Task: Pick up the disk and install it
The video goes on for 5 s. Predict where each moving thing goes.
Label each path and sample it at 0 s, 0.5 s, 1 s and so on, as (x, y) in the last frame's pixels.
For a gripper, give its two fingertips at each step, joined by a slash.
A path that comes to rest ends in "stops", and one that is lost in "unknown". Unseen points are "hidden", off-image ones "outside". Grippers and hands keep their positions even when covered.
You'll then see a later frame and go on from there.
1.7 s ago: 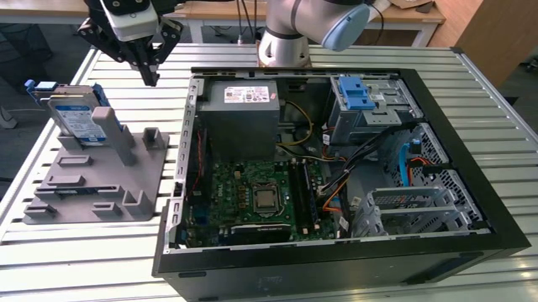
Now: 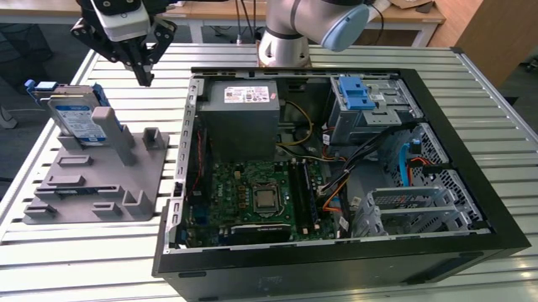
gripper: (148, 84)/(148, 84) (145, 84)/(145, 84) (142, 84)/(141, 84) (139, 84)/(138, 84) (136, 84)/(135, 84) (133, 84)/(133, 84) (133, 84)/(132, 84) (131, 84)/(131, 84) (130, 84)/(129, 84) stops

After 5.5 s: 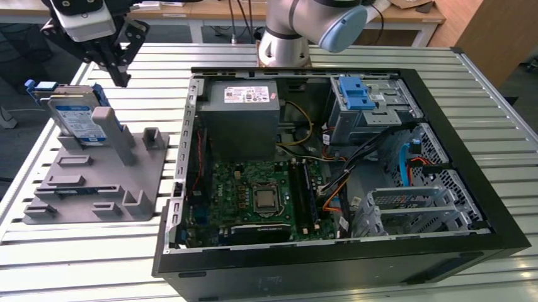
gripper: (125, 85)/(124, 85) (124, 85)/(123, 85) (123, 85)/(123, 85) (122, 85)/(122, 85) (121, 85)/(121, 85) (121, 85)/(120, 85) (119, 85)/(119, 85) (116, 85)/(115, 85) (114, 85)/(114, 85) stops

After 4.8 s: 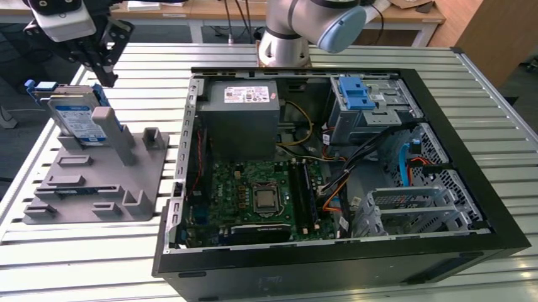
gripper: (112, 85)/(111, 85) (109, 85)/(109, 85) (107, 85)/(107, 85) (104, 83)/(104, 83) (95, 83)/(94, 83) (95, 83)/(94, 83) (93, 83)/(93, 83) (88, 82)/(87, 82) (82, 82)/(82, 82) (77, 81)/(77, 81) (77, 81)/(76, 81)

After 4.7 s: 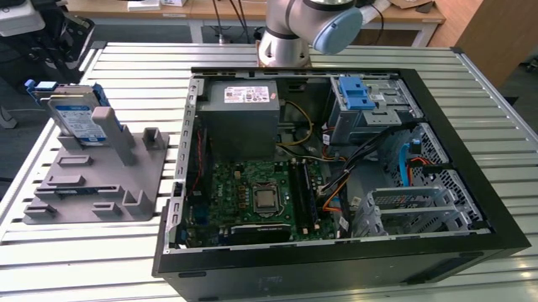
gripper: (77, 81)/(76, 81) (77, 81)/(76, 81) (72, 80)/(71, 80) (64, 78)/(64, 78) (56, 77)/(55, 77) (48, 76)/(47, 76) (41, 75)/(40, 75) stops

